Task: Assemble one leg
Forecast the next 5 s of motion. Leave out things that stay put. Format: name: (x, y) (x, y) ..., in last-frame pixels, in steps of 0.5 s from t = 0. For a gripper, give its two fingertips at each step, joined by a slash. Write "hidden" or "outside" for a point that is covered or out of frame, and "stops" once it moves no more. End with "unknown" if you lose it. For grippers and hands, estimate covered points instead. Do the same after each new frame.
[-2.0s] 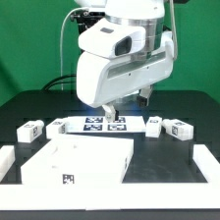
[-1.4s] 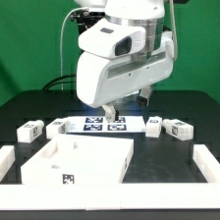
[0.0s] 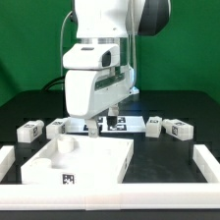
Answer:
white square tabletop: (81, 161) (81, 161) (81, 161) (81, 161) (81, 161) (80, 161) (93, 163) (97, 164) (126, 164) (147, 164) (156, 166)
gripper: (96, 136)/(110, 126) (92, 143)/(104, 132) (90, 153)/(101, 141) (93, 149)/(98, 144) (95, 147)/(96, 146) (95, 147)/(96, 146) (102, 150)/(103, 149) (100, 150)/(100, 149) (122, 150)/(122, 149) (145, 150)/(144, 149) (151, 153)/(151, 152)

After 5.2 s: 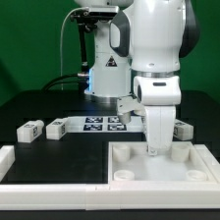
gripper: (152, 153)/(152, 152) (153, 157)/(150, 148) (153, 160)/(149, 146) (152, 151)/(150, 138) (156, 133)/(158, 123) (151, 133)/(163, 123) (158, 129)/(183, 123) (172, 126)/(198, 121) (172, 127)/(196, 121) (173, 127)/(197, 119) (172, 130)/(196, 123)

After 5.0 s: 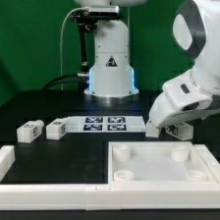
white table leg with tags: (178, 129) (178, 129) (179, 129) (180, 125) (181, 116) (182, 108) (179, 106) (169, 106) (165, 106) (178, 111) (183, 117)
gripper: (172, 130)/(196, 123) (169, 129)/(192, 122) (172, 132)/(190, 127) (176, 131)/(186, 128) (176, 131)/(186, 128) (178, 102)/(189, 100) (178, 106)/(188, 104) (162, 105)/(174, 102) (155, 105)/(167, 104) (177, 115)/(189, 112) (176, 118)/(189, 116)

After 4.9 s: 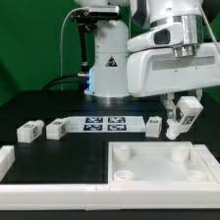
white table leg with tags: (185, 117) (178, 117) (176, 118) (179, 120) (188, 124) (200, 130) (209, 140) (206, 146) (204, 148) (198, 151) (199, 152)
gripper: (178, 118)/(190, 115) (168, 118)/(181, 116) (168, 120)/(183, 118) (166, 122)/(181, 119) (191, 127)/(206, 123) (194, 128)/(209, 124) (202, 143)/(218, 138) (195, 148)/(211, 144) (196, 151)/(212, 147) (189, 153)/(205, 150) (182, 154)/(210, 149)

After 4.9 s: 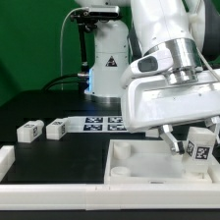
white square tabletop: (155, 165) (155, 165) (155, 165) (155, 165) (155, 165) (155, 165) (155, 165) (158, 165) (160, 165) stops
gripper: (188, 153)/(204, 150) (177, 155)/(214, 148) (177, 155)/(214, 148) (177, 152)/(214, 144) (180, 147)/(216, 135) (175, 148)/(212, 137) (183, 147)/outside (186, 148)/(217, 143) (192, 147)/(210, 144) (190, 148)/(209, 145) (189, 146)/(206, 147)

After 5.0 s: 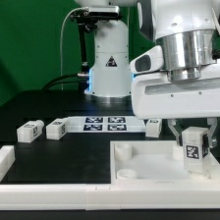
white table leg with tags: (195, 152) (199, 152) (201, 154) (201, 154) (202, 154) (202, 154) (202, 154) (201, 155) stops
gripper: (189, 146)/(206, 147) (197, 145)/(208, 148) (187, 146)/(218, 148) (177, 153)/outside (185, 152)/outside (192, 152)/(215, 147) (192, 151)/(212, 149) (194, 149)/(211, 151) (195, 149)/(209, 151) (183, 149)/outside (176, 151)/(217, 149)

